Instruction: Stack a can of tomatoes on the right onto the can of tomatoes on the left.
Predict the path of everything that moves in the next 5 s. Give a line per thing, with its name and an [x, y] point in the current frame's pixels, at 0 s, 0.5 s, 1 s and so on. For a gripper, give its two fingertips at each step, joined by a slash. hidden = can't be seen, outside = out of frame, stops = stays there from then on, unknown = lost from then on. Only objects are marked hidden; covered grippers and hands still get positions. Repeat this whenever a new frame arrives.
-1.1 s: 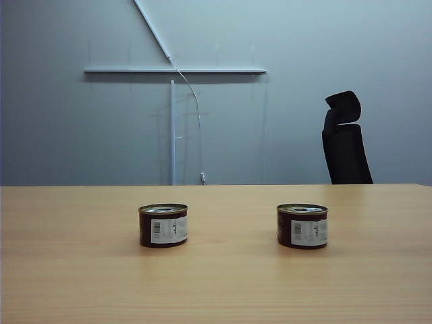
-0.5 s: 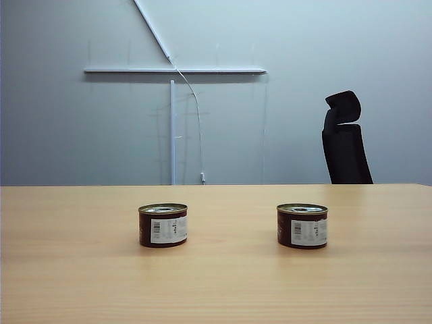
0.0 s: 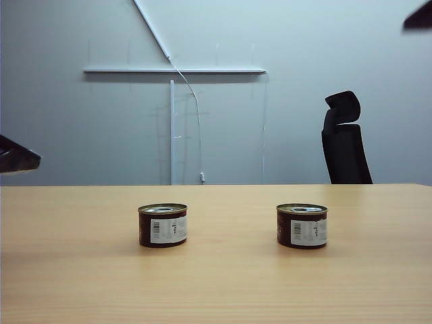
brown tomato can with white label: [302, 226] [301, 226] [297, 225] [240, 198] [172, 172] [163, 190] [162, 194] stops
robot's left gripper: [43, 162]/[43, 162] [42, 162]/[42, 162] [42, 161]/[42, 161] [22, 162]/[22, 162] [9, 148]/[9, 148] [9, 148]/[9, 148] [9, 148]/[9, 148] outside outside stops
robot's right gripper: [407, 27]/outside [295, 206]/[338, 191] [265, 228]/[315, 221] [215, 167]/[242, 174] [149, 181]/[178, 179] [142, 183]/[172, 181] [126, 189]/[179, 184] outside outside stops

